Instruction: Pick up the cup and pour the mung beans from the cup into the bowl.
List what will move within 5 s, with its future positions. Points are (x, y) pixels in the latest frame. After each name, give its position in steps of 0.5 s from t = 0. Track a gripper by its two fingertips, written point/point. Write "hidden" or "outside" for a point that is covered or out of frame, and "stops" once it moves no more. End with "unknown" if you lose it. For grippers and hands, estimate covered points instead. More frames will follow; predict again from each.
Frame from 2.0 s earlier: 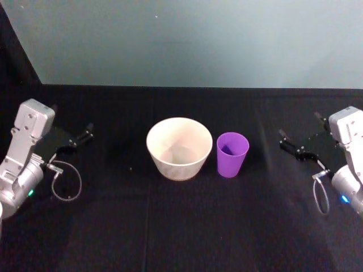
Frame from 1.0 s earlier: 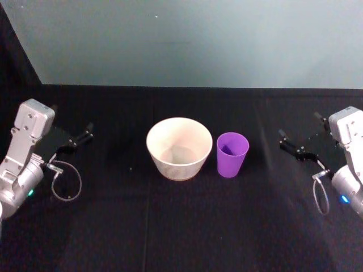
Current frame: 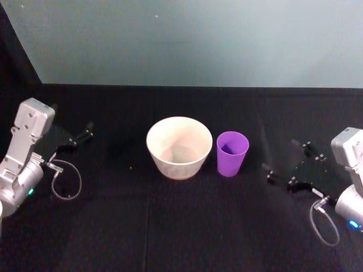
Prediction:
purple plastic cup: (231, 154) (231, 154) (231, 154) (232, 154) (239, 144) (252, 125) (252, 124) (252, 124) (253, 121) stops
robot's right gripper: (259, 167)/(285, 144) (225, 170)/(248, 147) (211, 162)/(233, 141) (210, 158)/(231, 139) (216, 145)/(234, 130) (228, 124)/(248, 110) stops

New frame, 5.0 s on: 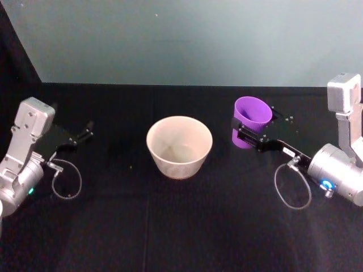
purple plastic cup: (250, 121) (250, 124) (250, 124) (250, 124) (250, 124) (250, 124) (249, 121) (237, 110) (218, 106) (206, 111) (205, 114)
green mung beans: hidden hidden hidden hidden hidden hidden hidden (239, 112) hidden (210, 116) (205, 122)
robot's right gripper: (228, 123)/(248, 109) (228, 123)/(248, 109) (228, 123)/(248, 109) (228, 123)/(248, 109) (228, 123)/(248, 109) (228, 123)/(248, 109) (227, 123)/(247, 109) (218, 120)/(236, 97) (203, 120)/(211, 92) (193, 122)/(194, 94) (192, 126)/(188, 100)

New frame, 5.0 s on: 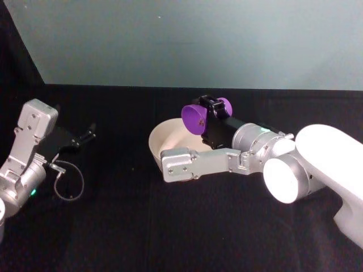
purple plastic cup: (205, 114) (202, 116) (202, 116) (201, 116) (201, 115) (200, 114) (200, 113) (200, 112) (199, 110) (198, 107) (197, 107)
green mung beans: (205, 122) (199, 124) (194, 129) (189, 134) (187, 137) (185, 140) (183, 143) (181, 146) (181, 150) (180, 153) (179, 155)
robot's right gripper: (192, 126)/(188, 100) (190, 126)/(183, 102) (191, 127)/(183, 104) (192, 126)/(183, 103) (191, 127)/(182, 103) (191, 127)/(183, 103) (191, 127)/(182, 104) (191, 126)/(181, 103) (191, 122)/(180, 100) (192, 117)/(178, 97) (193, 116)/(176, 99)

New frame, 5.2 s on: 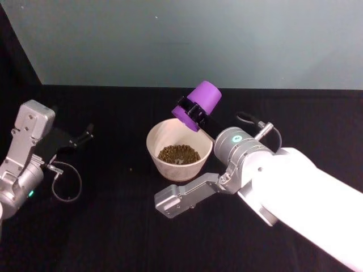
purple plastic cup: (196, 107) (204, 98) (229, 81) (250, 90) (252, 113) (251, 119) (248, 128) (246, 138) (243, 148) (241, 154) (241, 154)
robot's right gripper: (192, 116)/(175, 99) (193, 113)/(178, 94) (214, 83)/(228, 54) (227, 93)/(250, 73) (226, 125)/(248, 112) (226, 124)/(248, 111) (224, 129)/(244, 116) (220, 145)/(240, 132) (219, 149)/(245, 133) (220, 133)/(249, 116) (246, 114)/(278, 101)

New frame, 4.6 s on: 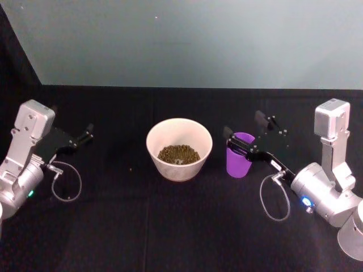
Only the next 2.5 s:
robot's right gripper: (220, 130)/(250, 113) (261, 110)/(295, 98) (271, 130)/(304, 122) (269, 136)/(302, 127) stops

